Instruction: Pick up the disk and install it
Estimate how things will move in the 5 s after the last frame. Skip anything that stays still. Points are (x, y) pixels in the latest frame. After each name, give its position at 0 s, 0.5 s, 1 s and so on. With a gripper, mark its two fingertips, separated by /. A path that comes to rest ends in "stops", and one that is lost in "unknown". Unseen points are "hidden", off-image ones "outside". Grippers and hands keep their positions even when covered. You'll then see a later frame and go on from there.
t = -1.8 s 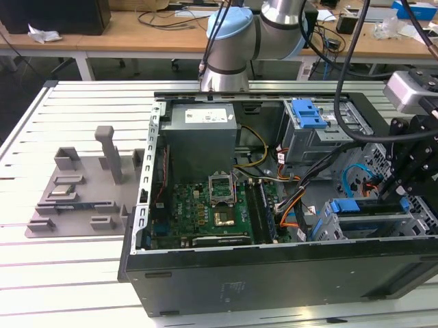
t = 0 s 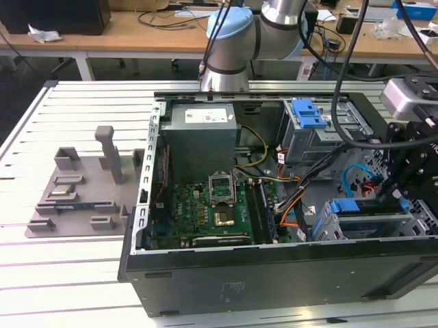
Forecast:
black robot gripper: (378, 199)/(381, 203) (377, 200)/(381, 204) (381, 196)/(384, 200) (384, 192)/(388, 196) (387, 188)/(391, 192) (387, 185)/(391, 189) (388, 182)/(392, 186) (389, 178)/(393, 182) (390, 176)/(395, 180) (392, 174)/(396, 178) (394, 172)/(398, 176)

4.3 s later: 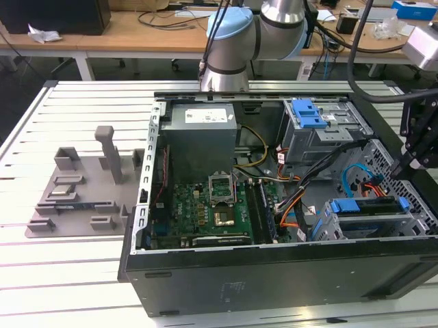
black robot gripper: (391, 175)/(396, 179) (393, 173)/(397, 177) (395, 171)/(399, 175) (396, 169)/(400, 173) (398, 167)/(402, 172) (398, 167)/(402, 171) (399, 166)/(403, 170) (399, 165)/(403, 169) (397, 160)/(406, 172) (393, 155)/(407, 176) (377, 161)/(392, 183)

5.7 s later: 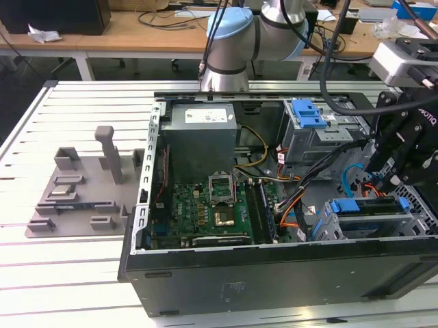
black robot gripper: (366, 171)/(381, 192) (367, 172)/(379, 191) (368, 179)/(375, 187) (369, 180)/(374, 186) (369, 181)/(373, 186) (367, 182)/(372, 188) (366, 184)/(370, 190) (364, 186)/(369, 192) (363, 188)/(367, 193) (362, 190)/(366, 195) (361, 191)/(365, 197)

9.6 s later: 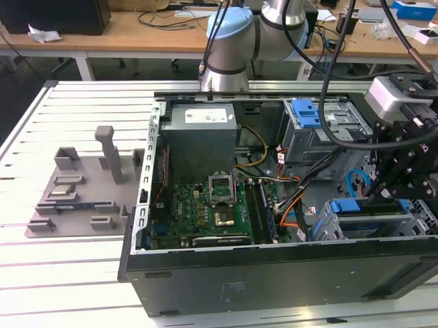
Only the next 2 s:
black robot gripper: (366, 198)/(370, 204) (368, 196)/(372, 201) (369, 194)/(373, 199) (371, 192)/(375, 197) (372, 190)/(376, 195)

